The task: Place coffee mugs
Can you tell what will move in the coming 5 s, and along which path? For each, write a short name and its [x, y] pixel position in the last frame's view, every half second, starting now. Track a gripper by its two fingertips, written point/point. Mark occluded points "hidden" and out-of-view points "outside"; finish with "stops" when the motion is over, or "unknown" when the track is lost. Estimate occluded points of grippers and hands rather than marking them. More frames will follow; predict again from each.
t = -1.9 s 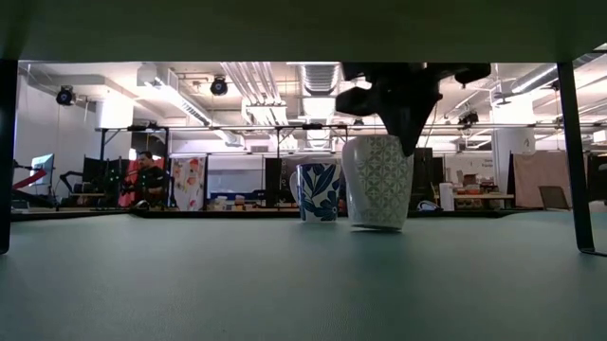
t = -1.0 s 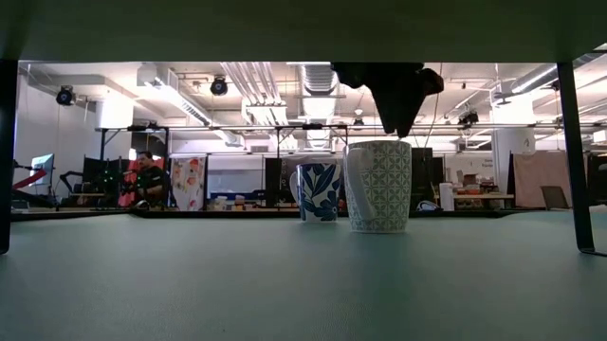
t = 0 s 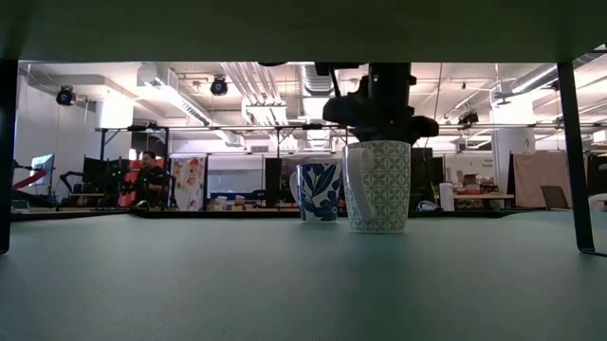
white mug with green geometric pattern: [377, 187] [399, 164] [420, 78] [503, 14] hidden hidden hidden hidden hidden hidden hidden
right gripper: [377, 178]/[385, 178] [390, 150]/[396, 151] outside outside outside outside outside outside outside outside outside

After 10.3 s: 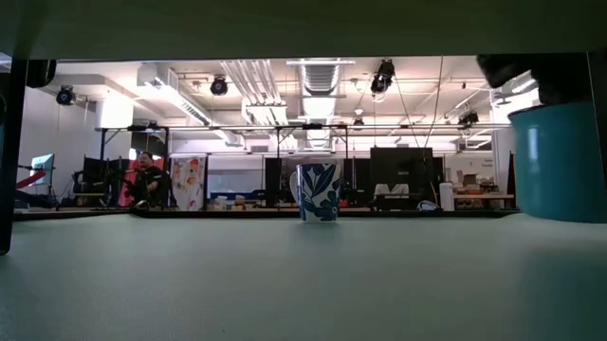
teal mug: [567, 162] [480, 104] [444, 59] hidden hidden hidden hidden hidden hidden hidden hidden
right gripper: [565, 138]/[575, 140] [477, 81]/[487, 83] [441, 38]/[450, 40] outside outside outside outside outside outside [349, 73]/[355, 81] [348, 99]/[355, 106]

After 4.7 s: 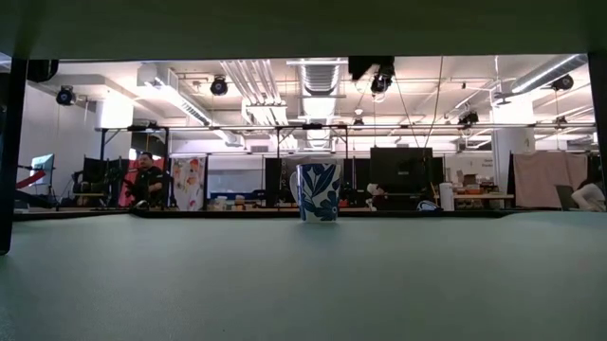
right gripper: [349, 73]/[355, 81] [348, 107]/[355, 115] [346, 109]/[354, 116] [371, 123]/[377, 129] [377, 128]/[382, 134] [377, 128]/[382, 133] [376, 128]/[381, 133] [374, 128]/[378, 133] [367, 126]/[371, 133] stops

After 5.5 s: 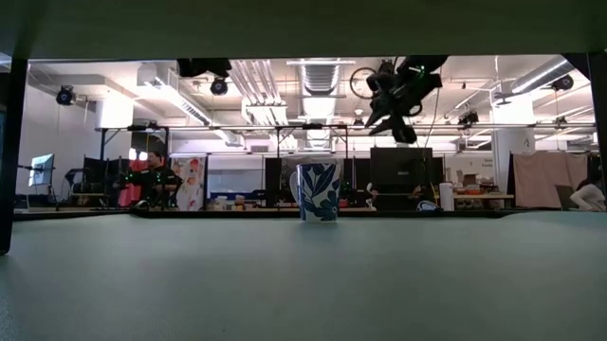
right gripper: [365, 127]/[369, 134] [371, 138]/[376, 143] [366, 136]/[371, 142] [360, 131]/[365, 137] [353, 124]/[359, 129] [359, 117]/[365, 122] [363, 107]/[369, 113] [371, 110]/[377, 115] [381, 116]/[387, 120] [389, 118]/[396, 123] [391, 121]/[397, 125]
left gripper: [227, 78]/[231, 69] [226, 79]/[230, 70] [226, 81]/[230, 72] [226, 82]/[230, 73] [226, 82]/[230, 74] [229, 85]/[233, 77] [246, 100]/[251, 92] [246, 104]/[252, 96] [242, 104]/[249, 99] [250, 101]/[256, 95] [265, 107]/[271, 101]

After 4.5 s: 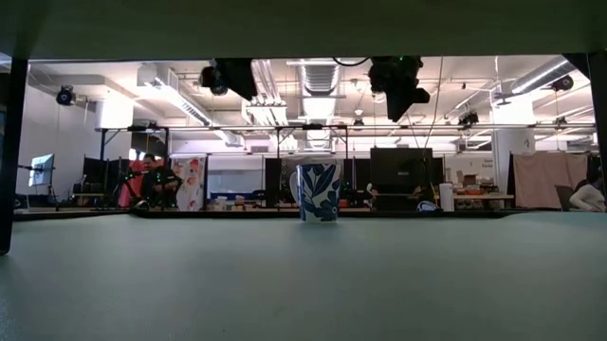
right gripper: [389, 118]/[396, 123] [391, 121]/[397, 125] [416, 161]/[422, 165] [430, 188]/[436, 191] [428, 194]/[433, 197] [426, 198]/[431, 201] stops
left gripper: [250, 101]/[256, 95] [265, 107]/[271, 101] [285, 102]/[292, 95] [299, 105]/[305, 98] [302, 122]/[306, 116] [307, 138]/[310, 132] [312, 147]/[315, 143] [317, 164]/[319, 161] [319, 177]/[320, 172] [317, 182]/[318, 177] [320, 171]/[321, 167]

